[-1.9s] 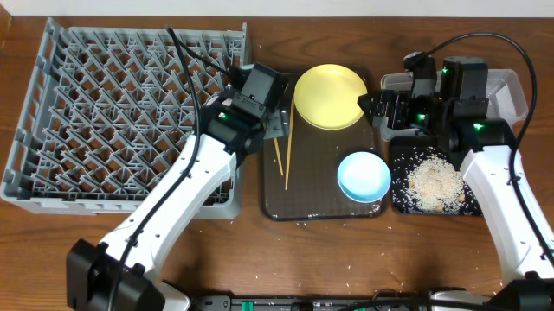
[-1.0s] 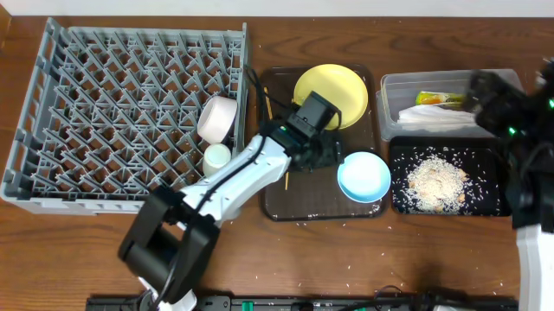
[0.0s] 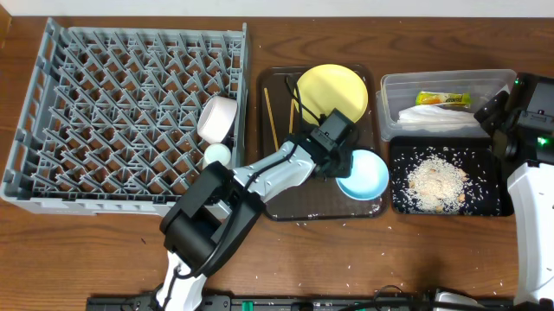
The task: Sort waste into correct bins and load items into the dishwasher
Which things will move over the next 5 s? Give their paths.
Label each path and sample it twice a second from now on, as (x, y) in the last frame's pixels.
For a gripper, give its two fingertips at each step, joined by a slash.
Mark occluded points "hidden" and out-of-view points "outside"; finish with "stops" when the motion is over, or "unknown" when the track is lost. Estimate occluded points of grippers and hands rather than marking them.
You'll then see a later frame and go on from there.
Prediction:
light blue bowl: (362, 175) hidden hidden hidden (196, 52) (201, 55) (209, 61) (216, 71) (218, 76) stops
robot's left gripper: (338, 163)/(350, 164) (328, 164)/(329, 164) (259, 98)/(261, 99) (179, 17)/(180, 17) (179, 41)/(180, 42) (184, 46)/(185, 46) (190, 52)/(193, 54) (207, 63)/(218, 69) (219, 59)/(241, 68) (246, 53)/(278, 59) (281, 83)/(312, 84)

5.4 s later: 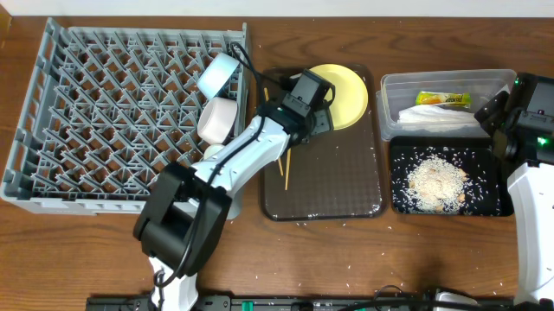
yellow plate: (331, 97) (331, 97) (334, 107) (336, 112) (342, 113) (345, 114) (340, 115) stops
robot's left gripper: (304, 120)/(327, 114) (296, 116)/(319, 110) (298, 124)/(317, 123) (303, 131)/(324, 129) (308, 121)/(317, 119) (309, 119)/(310, 119) (300, 91)/(302, 91) (287, 113)/(307, 109) (292, 116)/(311, 112) (301, 121)/(319, 116) (299, 132)/(318, 127)

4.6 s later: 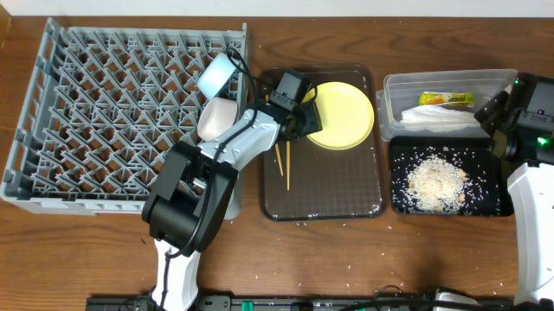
yellow plate: (337, 116) (337, 116) (338, 116) (343, 116) (348, 116) (353, 110) (330, 82) (226, 39) (164, 56) hidden hidden
robot's left gripper: (302, 123)/(320, 118) (300, 132)/(318, 126) (307, 129)/(318, 125) (311, 125)/(312, 125) (316, 123)/(317, 123) (319, 114)/(320, 114) (293, 87)/(294, 86) (181, 38)/(182, 37) (120, 45)/(121, 45) (129, 49)/(148, 50) (129, 38)/(163, 38)

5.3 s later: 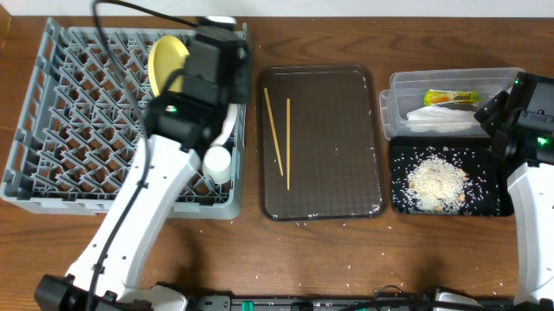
wooden chopstick: (288, 144) (288, 144) (291, 144) (297, 144) (277, 144) (219, 145) (200, 142) (192, 139) (186, 136) stops
robot's left gripper: (213, 62)/(243, 65) (281, 116)/(305, 118) (287, 134)/(307, 134) (300, 136)/(303, 136) (300, 137)/(302, 137) (244, 122)/(246, 122) (166, 141)/(168, 141) (166, 121)/(187, 121) (269, 121)/(288, 120) (270, 136)/(287, 134) (274, 141)/(290, 138)

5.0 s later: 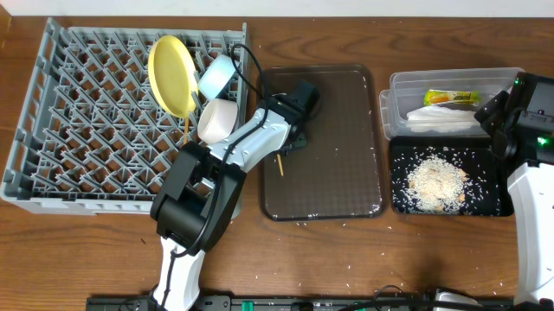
wooden chopstick: (274, 131) (282, 130) (185, 152) stops
robot's left gripper: (274, 141)/(290, 138) (284, 137)/(285, 137) (194, 129)/(195, 129) (172, 146)/(188, 149) (151, 143)/(197, 145) (114, 139)/(169, 136) (119, 173)/(166, 166) (127, 180)/(173, 173) stops
robot's right gripper: (502, 110)/(538, 145) (502, 110)/(538, 145) (502, 110)/(538, 145) (502, 110)/(538, 145) (502, 110)/(538, 145) (502, 110)/(538, 145) (502, 110)/(538, 145) (502, 110)/(538, 145) (502, 110)/(538, 145) (502, 110)/(538, 145) (477, 110)/(517, 142)

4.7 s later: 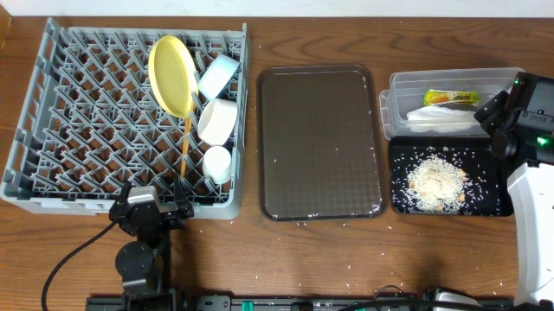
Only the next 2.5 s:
robot's right gripper: (501, 109)/(538, 145) (448, 141)/(492, 162) (425, 171)/(468, 183) stops

